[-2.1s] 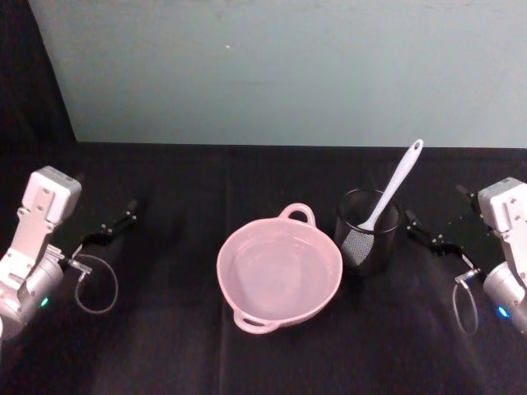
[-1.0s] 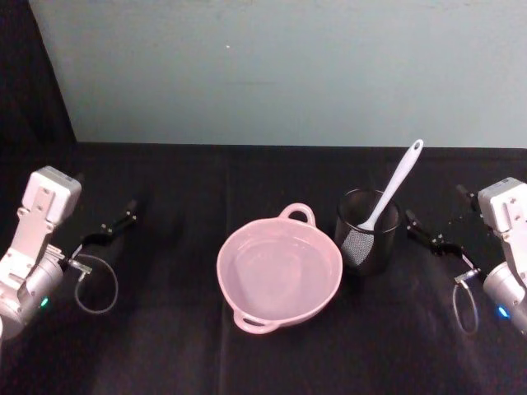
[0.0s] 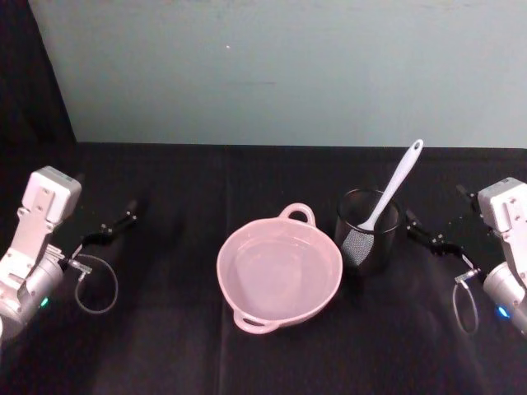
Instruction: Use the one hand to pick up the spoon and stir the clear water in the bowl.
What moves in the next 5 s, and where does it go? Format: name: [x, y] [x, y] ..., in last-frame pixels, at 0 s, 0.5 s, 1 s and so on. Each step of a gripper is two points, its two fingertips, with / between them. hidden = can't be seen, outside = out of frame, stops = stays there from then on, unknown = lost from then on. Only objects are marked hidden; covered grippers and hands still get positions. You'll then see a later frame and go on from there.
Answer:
white silicone spatula: [383, 203] [383, 203] [383, 203] [383, 203] [383, 203] [383, 203] [384, 202] [383, 184] [383, 154] [387, 128] [386, 130]
robot's right gripper: [411, 218]/[458, 193] [421, 223]/[470, 198] [426, 217]/[476, 199] [396, 179]/[429, 182] [388, 157]/[407, 172] [388, 154]/[401, 163] [393, 165]/[399, 166] [391, 148]/[396, 147] [386, 109]/[392, 106] [386, 90]/[392, 87] [386, 92]/[392, 89]

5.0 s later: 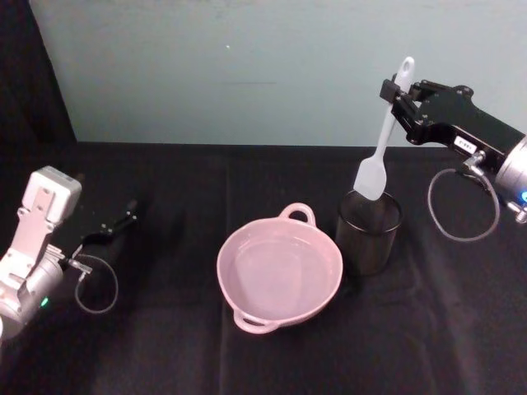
white silicone spatula: [386, 130] [331, 173] [275, 216] [287, 211] [298, 207] [310, 202] [280, 223] [262, 224] [294, 207] [288, 224] [253, 231]
robot's right gripper: [386, 92]/[392, 89] [321, 119]/[327, 114] [265, 187]/[270, 181] [252, 202]/[258, 196] [277, 169]/[283, 165] [303, 172]/[308, 167] [262, 203]/[267, 197] [248, 194]/[253, 189] [295, 173]/[301, 169] [279, 199]/[284, 194] [244, 202]/[250, 196]

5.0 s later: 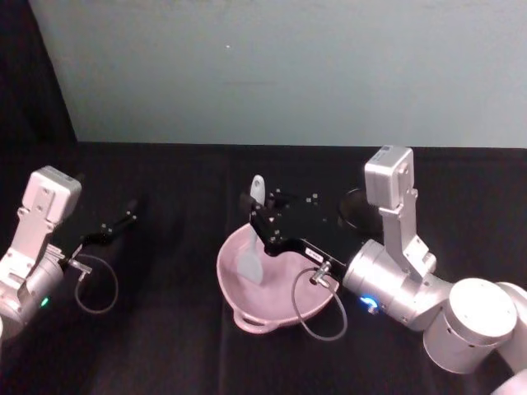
white silicone spatula: [253, 231] [284, 215] [302, 209] [268, 235] [250, 230] [272, 220] [293, 218] [255, 231] [257, 211] [297, 205] [280, 221]
robot's right gripper: [244, 202]/[250, 196] [276, 177]/[282, 173] [301, 175]/[307, 170] [248, 216]/[253, 211] [234, 202]/[240, 197] [283, 174]/[288, 170] [281, 189]/[287, 184] [237, 203]/[243, 198] [249, 178]/[255, 174] [295, 169]/[301, 165] [274, 193]/[279, 188]

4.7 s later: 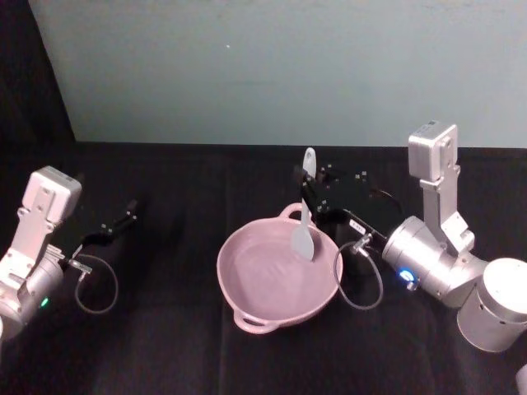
white silicone spatula: [306, 206] [263, 231] [243, 225] [273, 215] [302, 205] [289, 206] [276, 207] [281, 207] [277, 220] [260, 222] [280, 182]
robot's right gripper: [297, 175]/[303, 171] [250, 202]/[256, 197] [231, 194]/[237, 188] [269, 173]/[275, 169] [293, 174]/[299, 170] [251, 201]/[256, 196] [229, 192]/[235, 187] [275, 172]/[281, 167] [270, 189]/[276, 185] [241, 199]/[247, 194] [274, 142]/[281, 137]

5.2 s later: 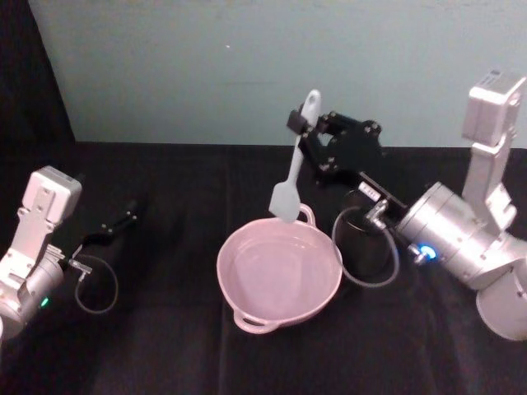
white silicone spatula: [296, 158] [324, 132] [370, 121] [379, 145] [386, 169] [381, 189] [381, 197] [382, 199] stops
robot's right gripper: [295, 120]/[301, 115] [321, 92]/[327, 87] [369, 82]/[375, 78] [391, 110]/[397, 107] [390, 131]/[395, 129] [387, 151]/[392, 150] [389, 157]/[393, 157] [386, 161]/[393, 161] [391, 172]/[412, 171] [398, 188]/[438, 173] [430, 201]/[479, 180]

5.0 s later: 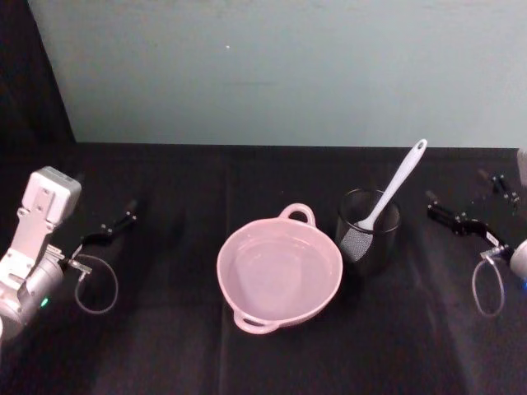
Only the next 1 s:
robot's right gripper: [430, 201]/[479, 180] [423, 219]/[469, 200] [424, 219]/[469, 200]

